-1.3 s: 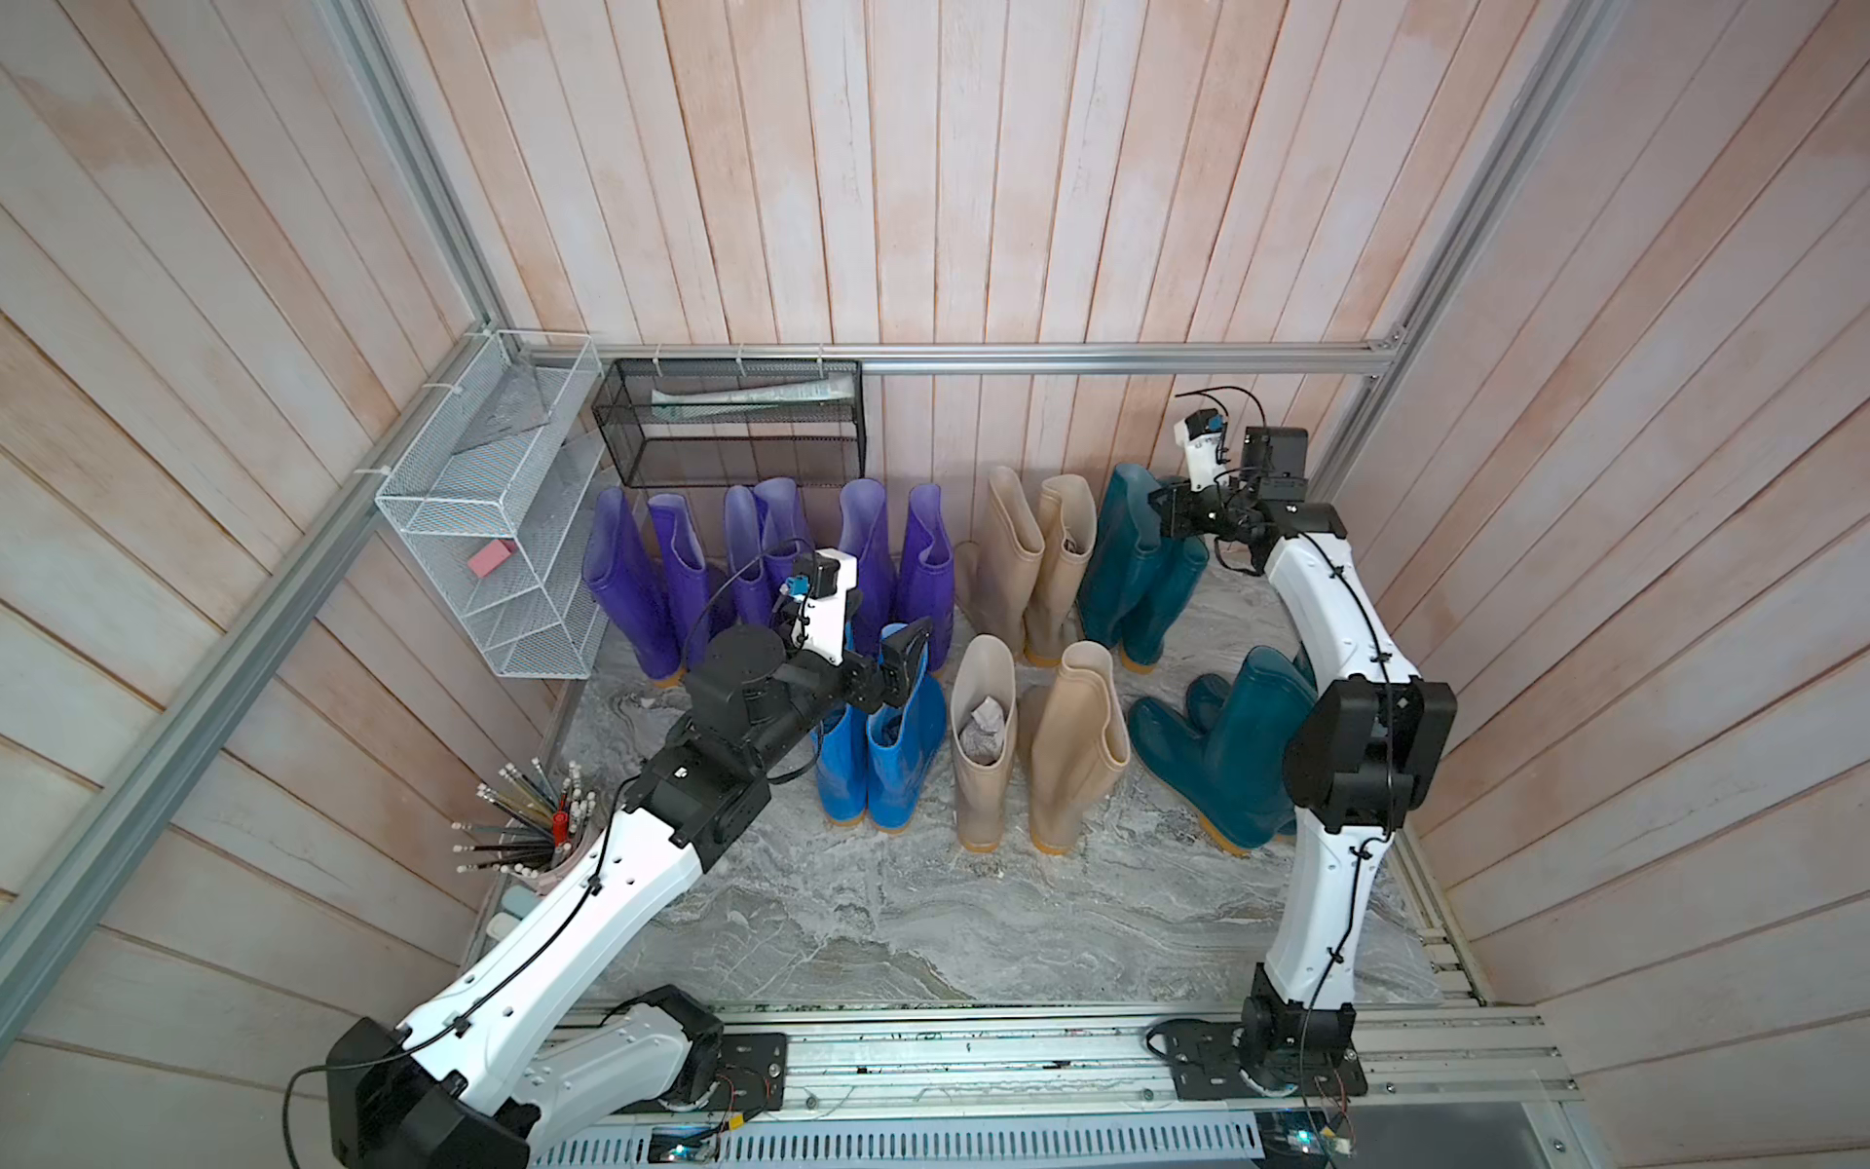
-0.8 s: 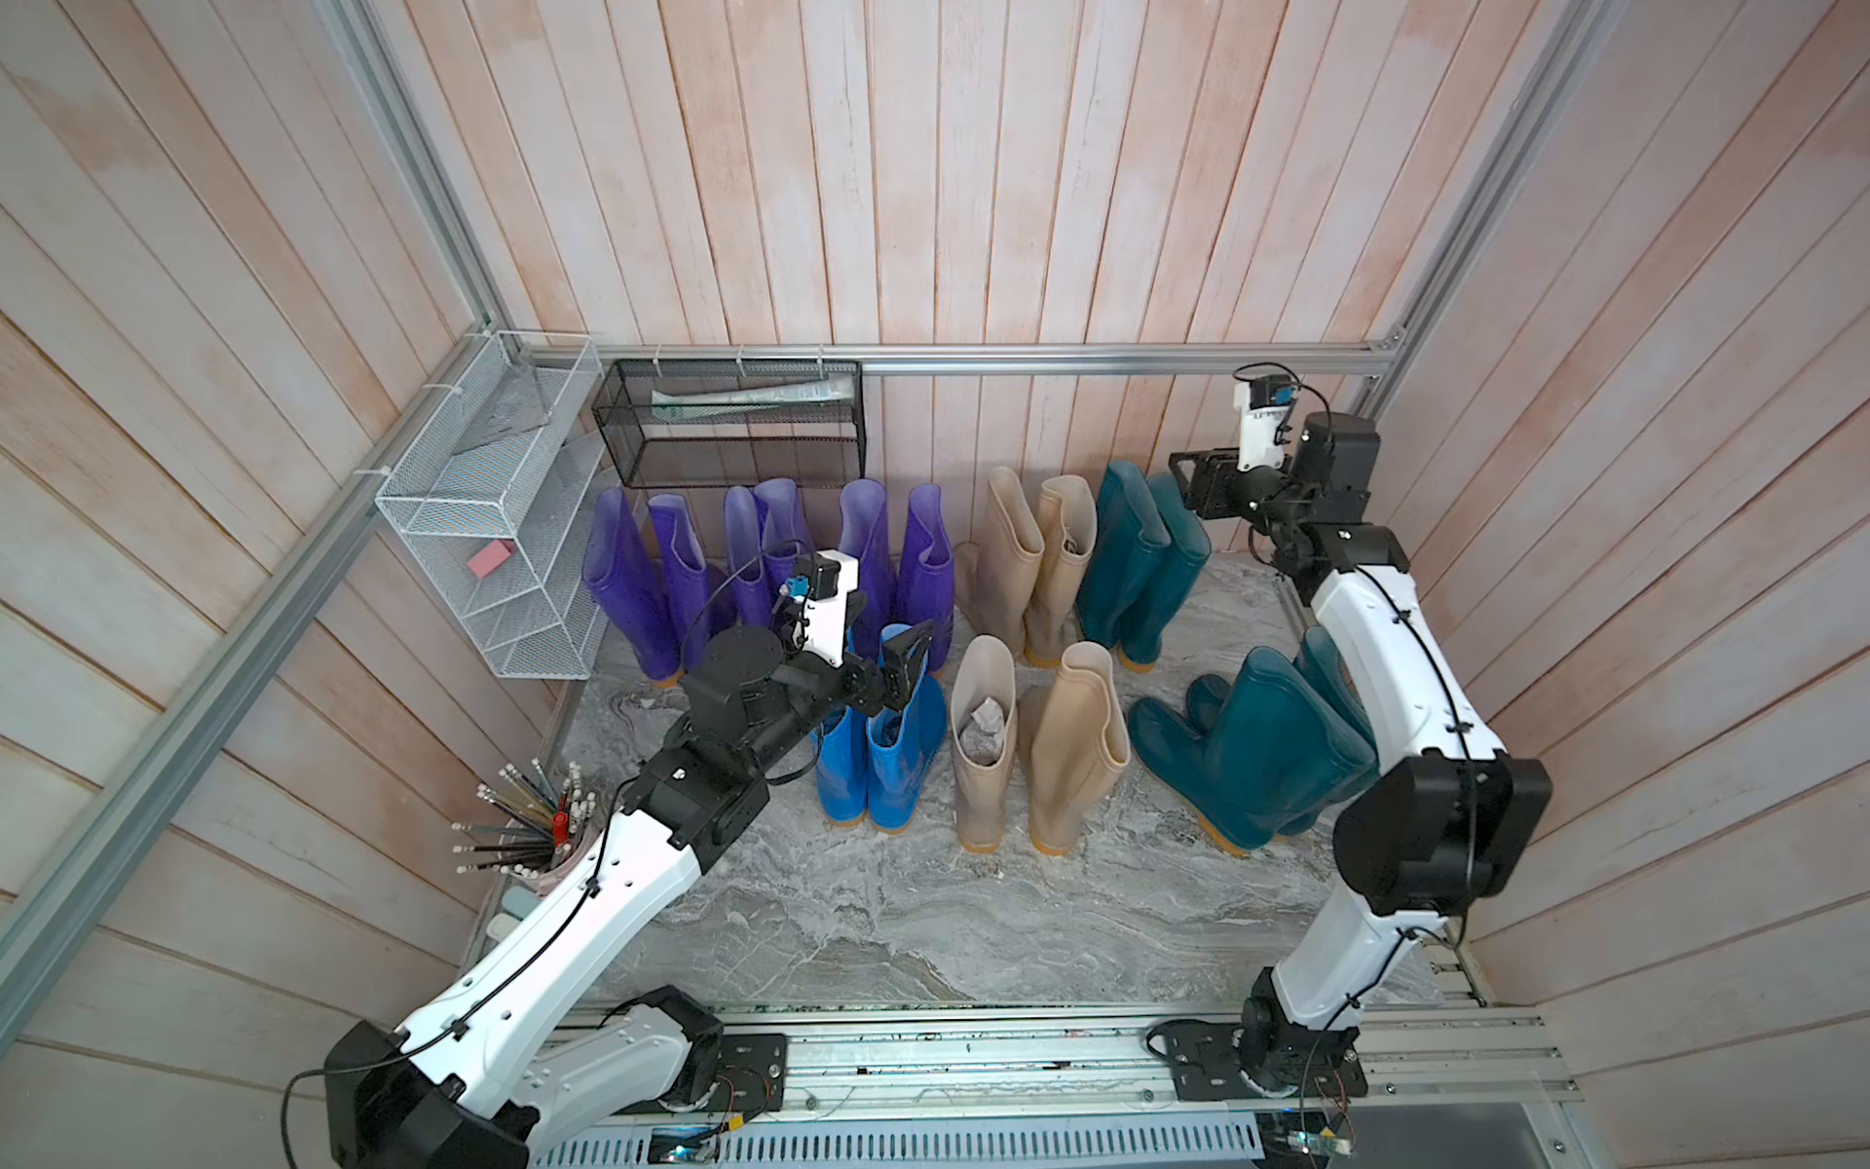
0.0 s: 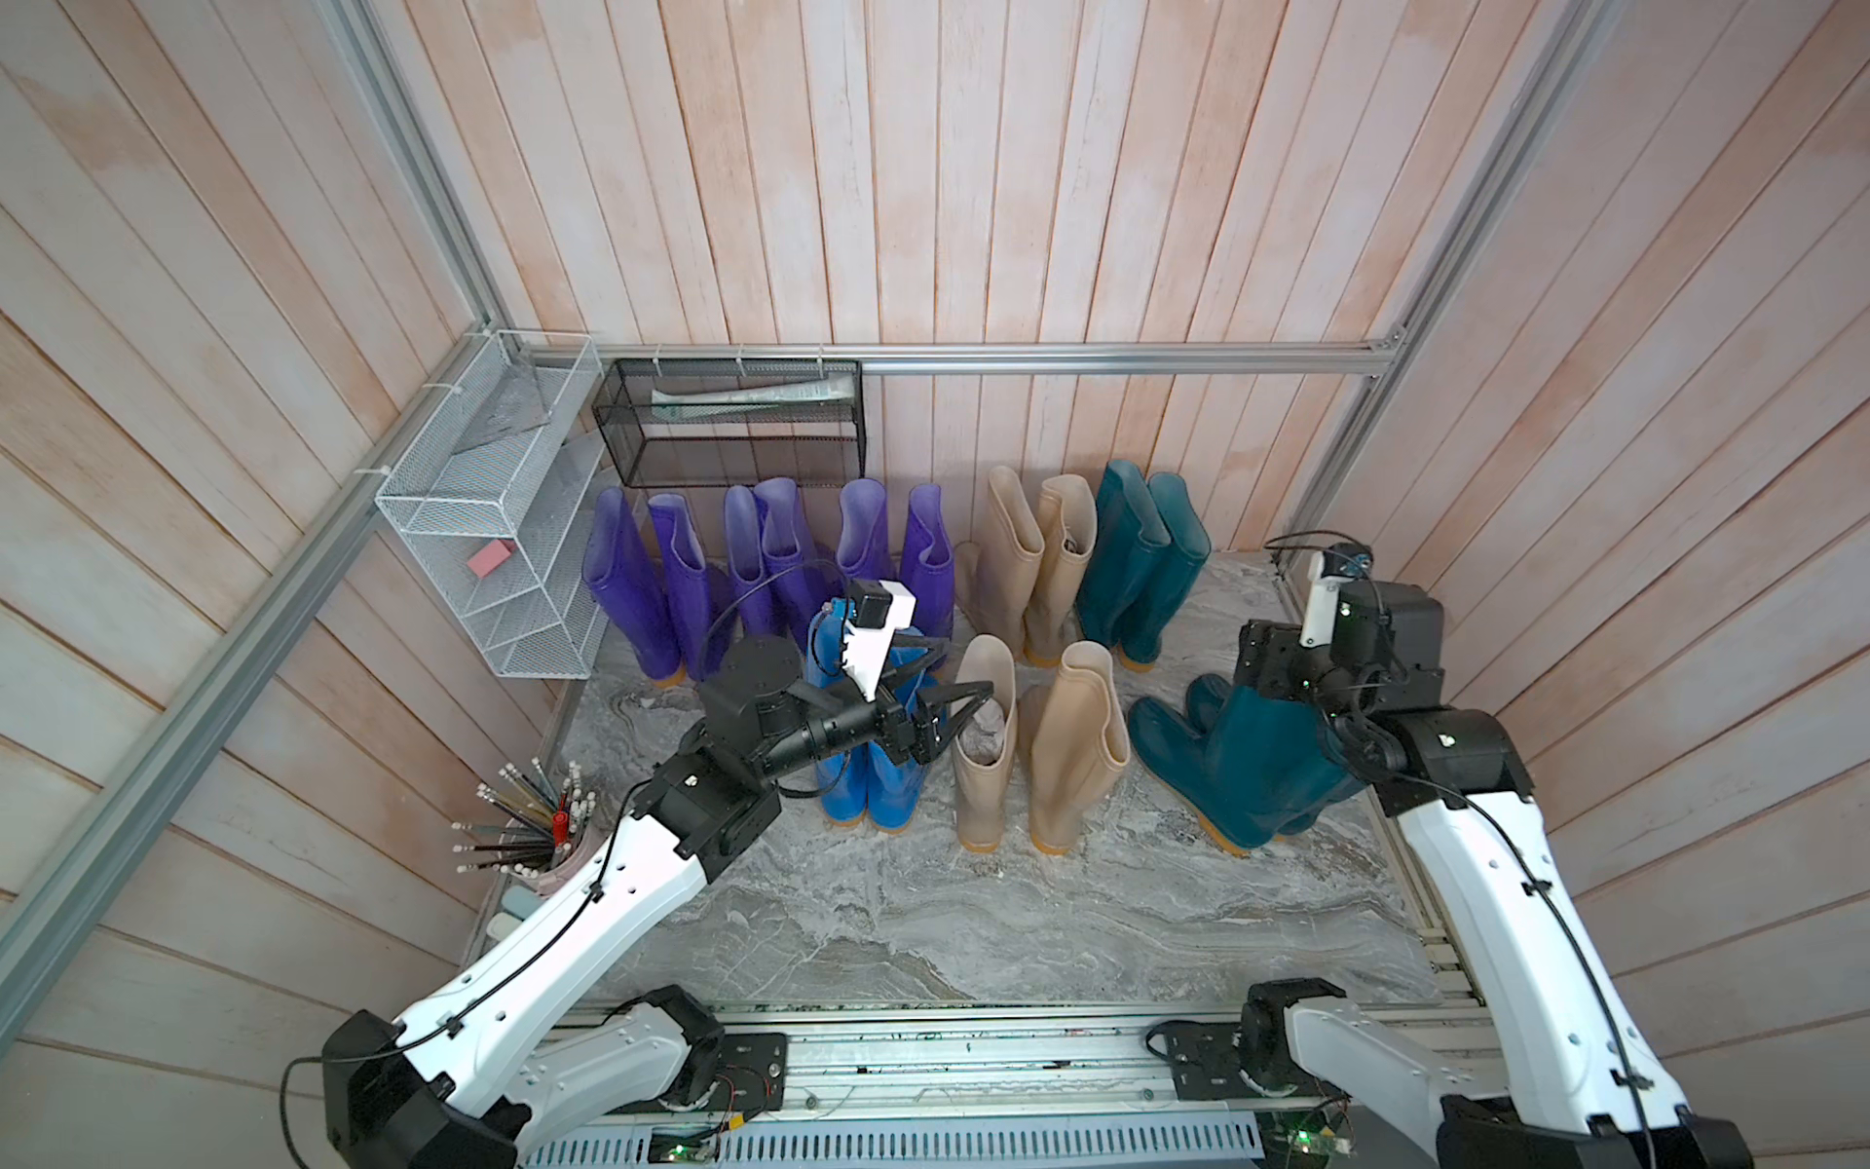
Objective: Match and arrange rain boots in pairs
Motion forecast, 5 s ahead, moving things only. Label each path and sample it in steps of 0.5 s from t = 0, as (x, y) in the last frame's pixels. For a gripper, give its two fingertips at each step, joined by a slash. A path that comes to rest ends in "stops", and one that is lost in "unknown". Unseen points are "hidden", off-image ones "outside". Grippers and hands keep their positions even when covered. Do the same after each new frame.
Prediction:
teal rain boot: (1230, 751) (1230, 751) (1225, 751) (1198, 739) (1166, 722) stops
teal rain boot: (1291, 734) (1289, 734) (1280, 734) (1248, 731) (1218, 725) stops
robot's left gripper: (950, 646)/(991, 689) (960, 653)/(1001, 699) (952, 645)/(996, 691) (944, 639)/(991, 684) (940, 637)/(987, 684) (937, 634)/(984, 681) (935, 633)/(984, 681) (923, 624)/(978, 673) (808, 595)/(895, 619) (657, 670)/(757, 666) (628, 701)/(703, 680)
robot's right gripper: (1244, 633)/(1323, 643) (1276, 688)/(1366, 693) (1286, 694)/(1290, 694) (1241, 691)/(1247, 693) (1193, 671)/(1197, 675) (1173, 668)/(1177, 671) (1173, 651)/(1185, 660) (1259, 602)/(1282, 615) (1247, 597)/(1322, 619) (1310, 621)/(1392, 654) (1295, 660)/(1372, 691)

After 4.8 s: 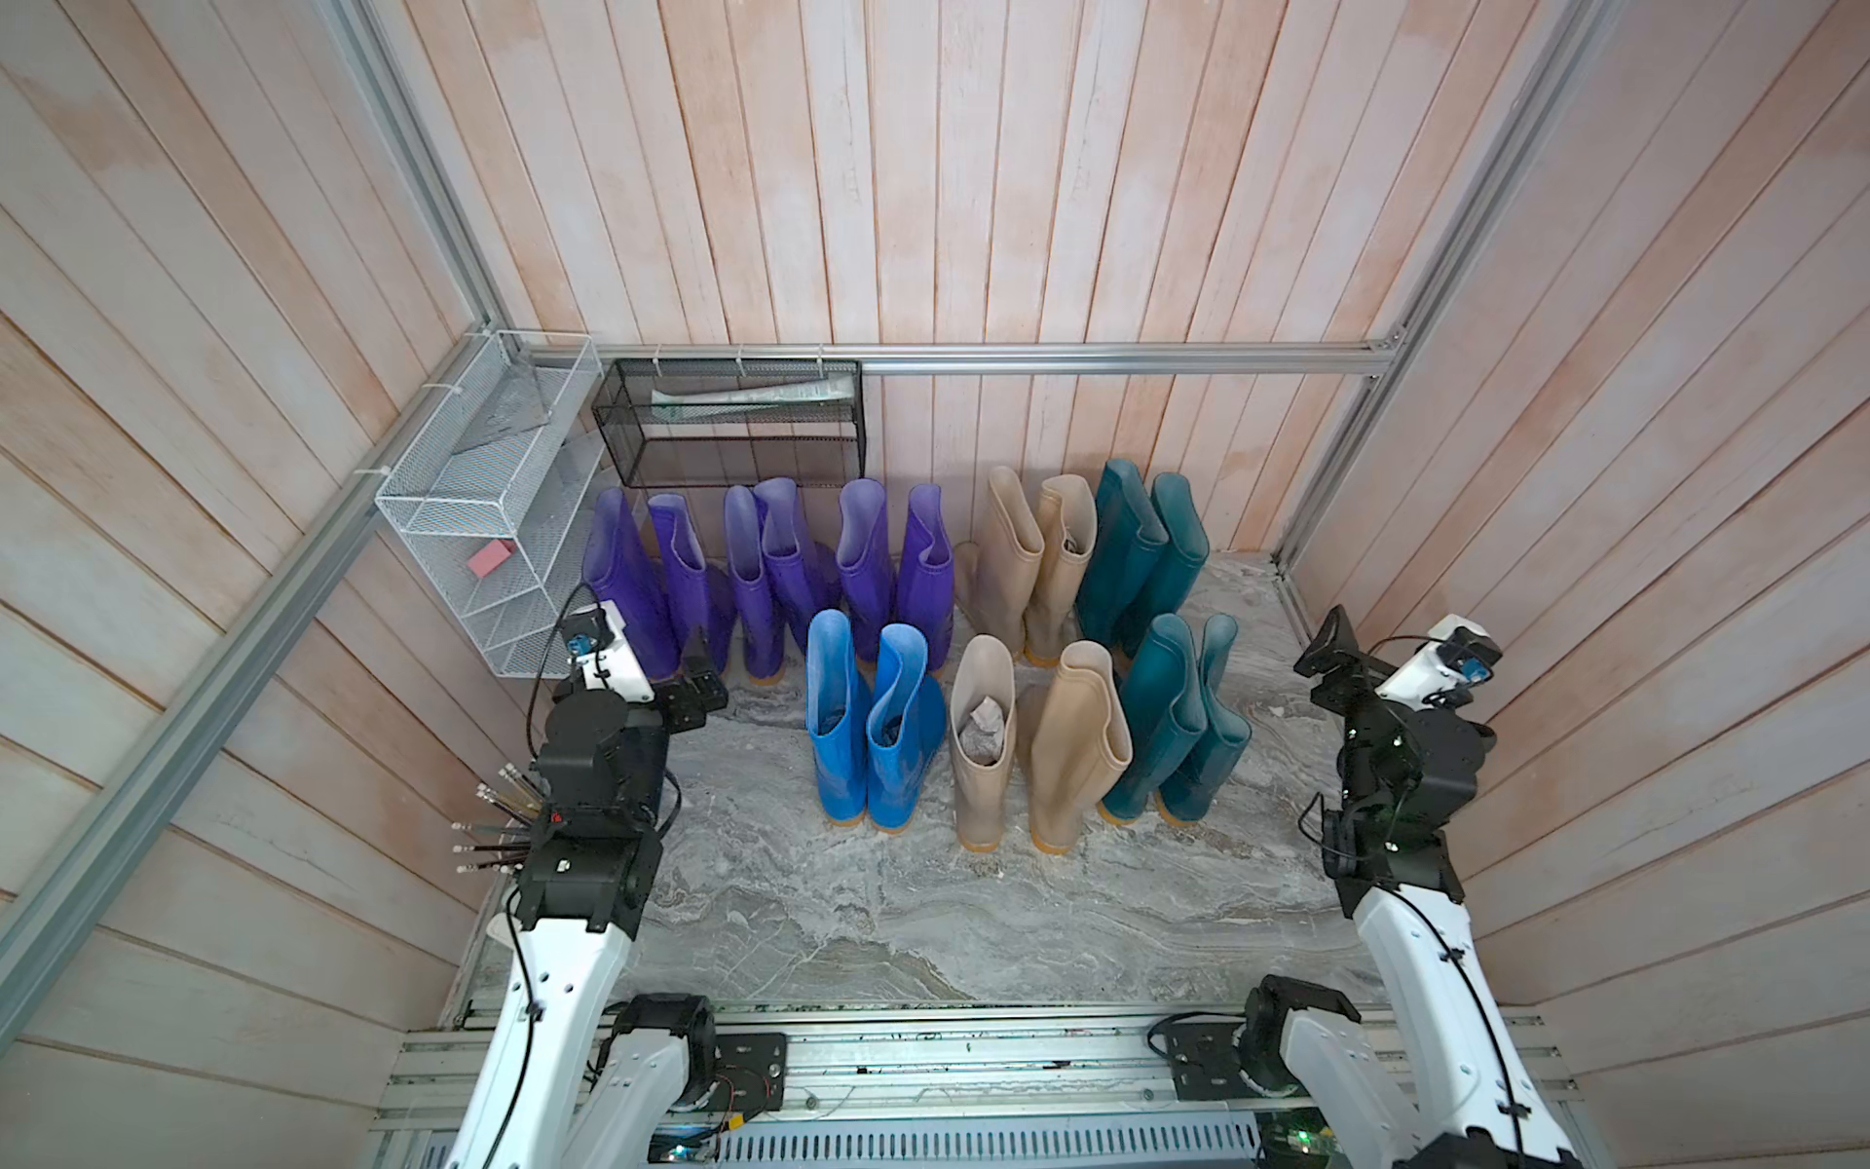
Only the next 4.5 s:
robot's left gripper: (612, 651)/(700, 631) (641, 737)/(713, 718) (649, 715)/(721, 706) (650, 716)/(723, 710) (654, 732)/(725, 723) (681, 700)/(751, 695) stops
robot's right gripper: (1336, 611)/(1418, 646) (1263, 709)/(1339, 732) (1227, 713)/(1295, 727) (1216, 705)/(1288, 721) (1221, 705)/(1294, 723) (1213, 702)/(1286, 717) (1210, 702)/(1283, 715) stops

